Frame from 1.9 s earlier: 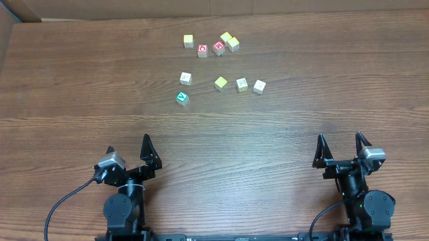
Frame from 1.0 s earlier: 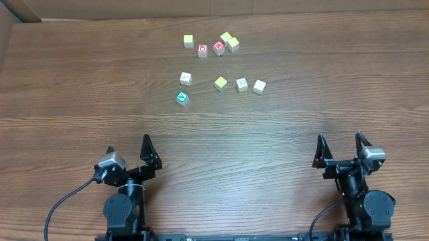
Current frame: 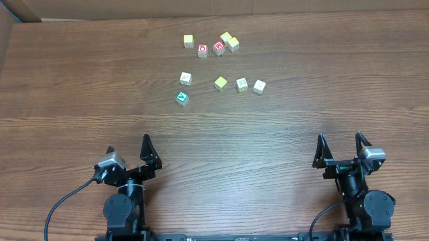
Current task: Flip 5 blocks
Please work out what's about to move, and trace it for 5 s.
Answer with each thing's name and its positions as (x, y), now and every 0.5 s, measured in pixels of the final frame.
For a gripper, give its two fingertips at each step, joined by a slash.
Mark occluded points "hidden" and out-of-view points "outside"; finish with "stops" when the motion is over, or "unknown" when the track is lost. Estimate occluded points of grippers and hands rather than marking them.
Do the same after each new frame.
robot's left gripper: (109, 148)/(140, 138) (109, 148)/(140, 138) (109, 148)/(140, 138) (110, 147)/(141, 137) (115, 150)/(147, 142) (103, 156)/(140, 149) (98, 114)/(143, 109) (146, 92)/(151, 91) (148, 114)/(169, 107) (141, 102)/(162, 96) (109, 101)/(147, 88)
robot's right gripper: (321, 135)/(356, 133) (321, 135)/(356, 133) (321, 135)/(356, 133) (321, 135)/(356, 133) (321, 135)/(356, 133) (321, 135)/(356, 133) (321, 135)/(356, 133) (321, 135)/(356, 133) (321, 135)/(356, 133) (310, 140)/(342, 130) (323, 99)/(356, 93)

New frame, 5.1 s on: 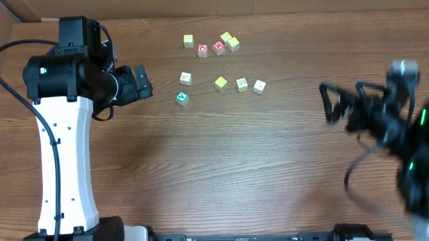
white picture block with yellow side: (242, 85) (242, 85) (242, 85) (242, 85) (242, 85) (243, 86) (244, 98) (236, 123) (220, 143) stops
robot's right gripper: (322, 78)/(354, 77) (265, 44)/(294, 48) (236, 68)/(246, 68) (233, 82)/(247, 80) (234, 78)/(247, 76) (240, 84)/(248, 83) (235, 92)/(243, 91) (228, 123)/(236, 123) (217, 132)/(244, 131) (212, 140)/(237, 138) (209, 141)/(227, 135)

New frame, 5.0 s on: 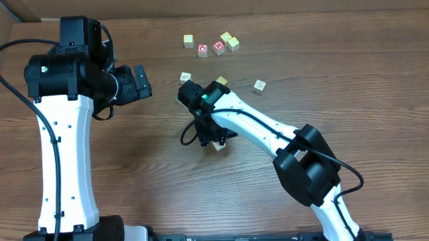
white picture block with yellow side: (219, 143) (218, 144) (227, 135) stops
white block with blue letter face: (259, 87) (259, 87) (259, 87) (259, 87) hidden hidden (259, 87) (260, 93) (261, 107) (253, 127) (265, 138)
robot's right gripper: (209, 141)/(227, 135) (214, 145)/(227, 140) (224, 133)/(233, 130) (222, 133)/(238, 129) (234, 85)/(261, 89) (254, 78)/(276, 85) (252, 84)/(266, 89) (256, 88)/(264, 91) (259, 105)/(267, 107) (241, 124)/(254, 126) (243, 129)/(261, 131)

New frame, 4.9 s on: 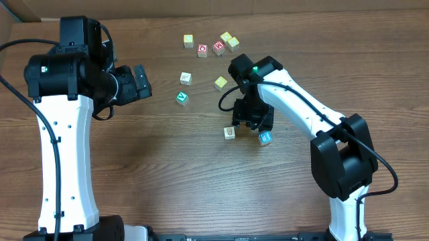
white block with blue letter face: (265, 138) (265, 138) (265, 138) (263, 138) (257, 137) (249, 134) (244, 133) (240, 133) (238, 134) stops
robot's right gripper: (239, 128)/(259, 131) (269, 131)/(274, 132) (274, 134)/(274, 134) (274, 143)/(274, 143) (265, 140)/(265, 140) (256, 135)/(256, 135) (251, 128)/(253, 128) (244, 132)/(246, 132) (246, 126)/(249, 126) (223, 105)/(223, 105) (221, 112)/(221, 112)

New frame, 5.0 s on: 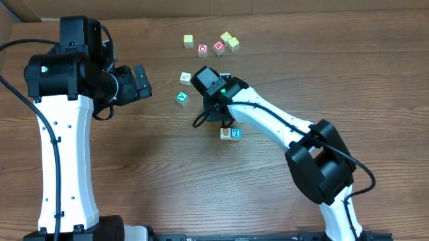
yellow-faced block: hidden (221, 84) (221, 84) (221, 84) hidden (221, 84) (221, 84) (221, 84) hidden hidden (207, 119)
robot's right gripper: (221, 112)/(221, 112) (225, 121)/(225, 121) (225, 121)/(225, 121) (228, 124)/(228, 124) (213, 87)/(230, 88) (214, 79)/(233, 76) (211, 76)/(229, 71) (211, 80)/(228, 73) (216, 85)/(227, 80) (219, 88)/(226, 86) (203, 101)/(211, 101)

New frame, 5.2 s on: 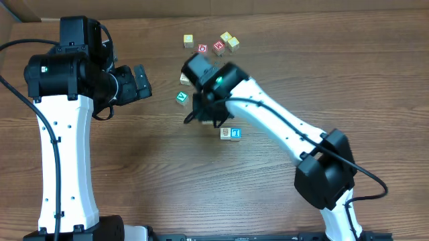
yellow-faced block: (207, 119) (205, 130) (206, 132) hidden hidden hidden hidden hidden hidden hidden (217, 135)
robot's right gripper: (205, 116)/(213, 116) (202, 128)/(216, 128) (196, 118)/(197, 117) (192, 126)/(192, 126) (198, 122)/(198, 122) (207, 127)/(207, 127) (202, 137)/(203, 137) (197, 132)/(198, 132) (208, 133)/(209, 133) (208, 133)/(210, 133) (202, 93)/(229, 92)

